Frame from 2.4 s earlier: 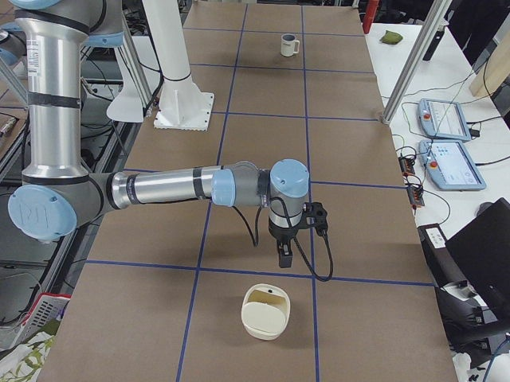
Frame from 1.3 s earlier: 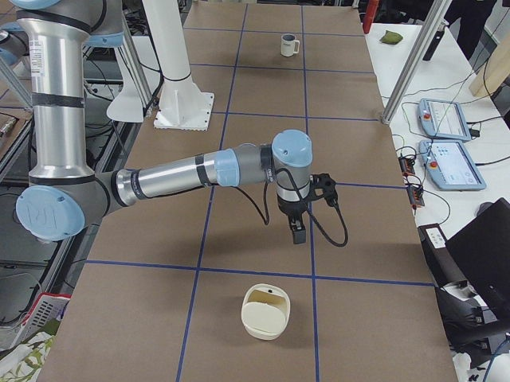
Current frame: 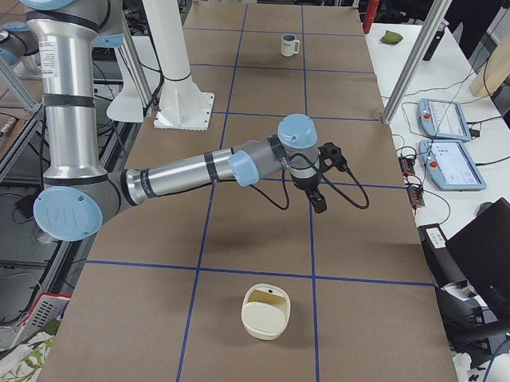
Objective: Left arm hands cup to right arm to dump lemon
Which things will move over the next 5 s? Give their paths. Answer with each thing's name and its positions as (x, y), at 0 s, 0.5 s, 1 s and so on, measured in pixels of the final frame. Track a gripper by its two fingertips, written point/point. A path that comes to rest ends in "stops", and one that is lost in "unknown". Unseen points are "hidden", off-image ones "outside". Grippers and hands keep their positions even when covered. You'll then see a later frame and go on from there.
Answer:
white mug: (289, 45) (289, 45) (289, 45) (289, 45) (289, 45) (289, 45) (292, 44) (302, 43) (313, 42) (320, 46) (324, 53)
robot's left gripper: outside/(297, 7) (296, 20)/(293, 26) (294, 29)/(292, 35) (292, 35)/(291, 37) (290, 37)/(290, 38) (290, 37)/(290, 38) (290, 35)/(290, 35) (301, 35)/(301, 35) (310, 36)/(310, 36) (319, 39)/(319, 39) (320, 47)/(320, 47)
robot's right gripper: (304, 188)/(318, 210) (301, 179)/(312, 200) (300, 177)/(311, 199) (300, 177)/(311, 198) (299, 178)/(310, 199) (300, 176)/(312, 197) (308, 157)/(325, 174) (317, 139)/(335, 153) (319, 122)/(336, 131) (318, 95)/(335, 100) (311, 80)/(325, 84)

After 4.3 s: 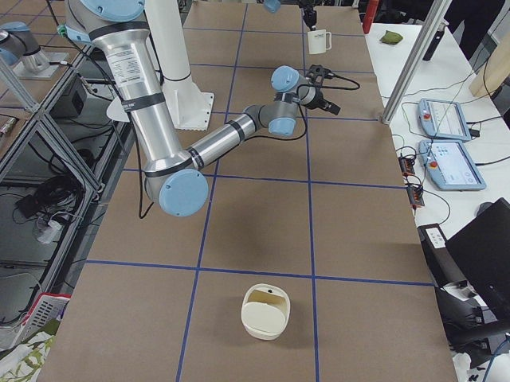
white mug: (318, 42) (322, 50) (325, 56) (323, 61) (321, 65) (319, 68) (317, 70) (316, 72) (315, 73) stops
robot's left gripper: (315, 36)/(315, 36) (321, 43)/(321, 43) (319, 50)/(319, 50) (317, 54)/(317, 54) (315, 59)/(315, 59) (313, 62)/(313, 62) (312, 64)/(312, 64) (311, 65)/(311, 65) (310, 65)/(310, 65) stops
robot's right gripper: (319, 106)/(337, 113) (314, 87)/(330, 91) (310, 77)/(323, 81) (308, 76)/(322, 79) stops

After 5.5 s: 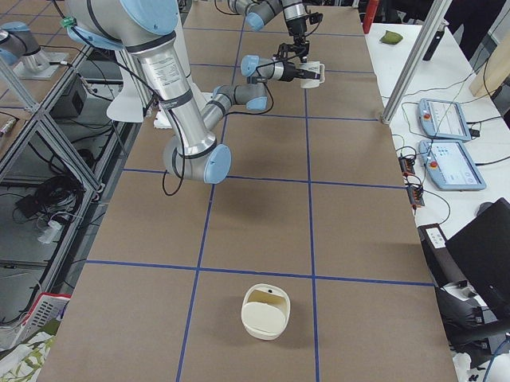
white mug: (311, 75) (316, 75) (322, 75) (328, 75) (336, 86) (326, 104) (307, 140) (284, 185) (268, 220) (264, 236) (265, 244)
yellow-green lemon: hidden hidden hidden hidden hidden hidden hidden hidden (264, 222) (261, 236) hidden
robot's left gripper: (305, 68)/(305, 68) (302, 65)/(305, 65) (307, 48)/(312, 48) (317, 29)/(319, 31) (320, 11)/(317, 17) stops
robot's right gripper: (307, 76)/(319, 77) (308, 75)/(319, 77) (310, 74)/(322, 76) (324, 73)/(334, 79) (335, 84)/(345, 94) (326, 98)/(335, 111) (305, 130)/(313, 145) (284, 176)/(291, 194) (268, 213)/(272, 237) (266, 228)/(265, 253) (275, 229)/(271, 248)

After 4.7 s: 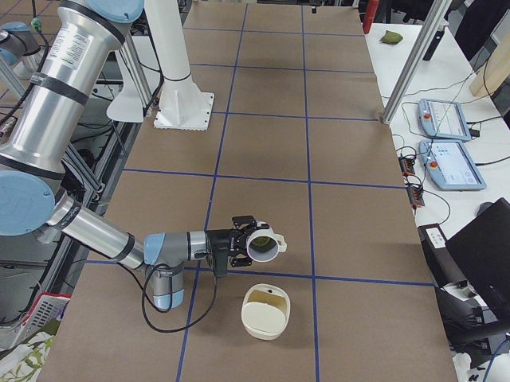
white mug: (263, 242) (266, 246) (269, 249) (265, 259) (264, 263) (264, 265) (264, 263) (264, 251) (266, 239) (283, 220) (301, 201)
yellow-green lemon: (260, 241) hidden hidden hidden hidden hidden (261, 303) stops
robot's right gripper: (270, 228)/(268, 251) (277, 231)/(273, 246) (279, 245)/(275, 251) (275, 258)/(271, 256) (274, 265)/(270, 258) (273, 269)/(270, 258) (274, 270)/(271, 258) (275, 253)/(271, 252) (272, 227)/(271, 244) (269, 216)/(273, 242) (284, 203)/(293, 227)

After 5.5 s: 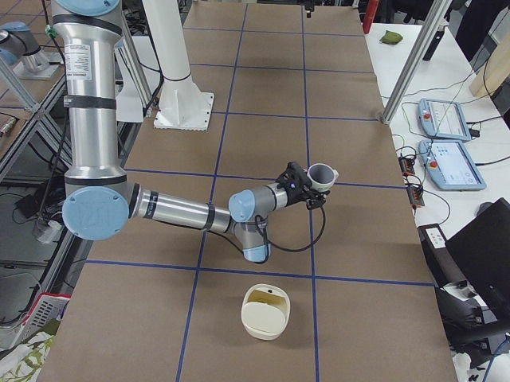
white mug: (320, 181) (337, 154) (346, 130) (337, 115) (328, 101) (321, 88) (319, 87) stops
robot's left gripper: (313, 13)/(310, 19) (312, 22)/(312, 26) (306, 39)/(311, 41) (308, 50)/(316, 52) (313, 63)/(322, 65) (311, 67)/(320, 68) (309, 71)/(317, 73) (310, 74)/(315, 75) stops
robot's right gripper: (315, 173)/(329, 192) (340, 151)/(355, 165) (341, 126)/(354, 136) (337, 106)/(347, 112) (325, 92)/(334, 96) (319, 87)/(328, 91) (317, 84)/(326, 87) stops

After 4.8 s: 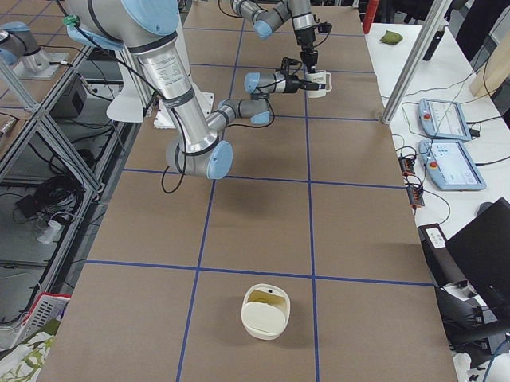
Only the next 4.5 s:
robot's left gripper: (311, 76)/(313, 76) (312, 76)/(312, 76) (312, 77)/(312, 77) (312, 77)/(313, 77) (313, 77)/(313, 77) (314, 77)/(314, 77) (314, 77)/(315, 77) (315, 76)/(315, 76) (317, 74)/(318, 74) (321, 71)/(321, 71)
robot's right gripper: (315, 84)/(325, 86) (314, 84)/(324, 87) (313, 85)/(323, 88) (312, 82)/(322, 85) (310, 83)/(320, 86) (303, 85)/(312, 88) (296, 84)/(305, 88) (304, 85)/(313, 89) (329, 104)/(340, 110) (345, 118)/(357, 128)

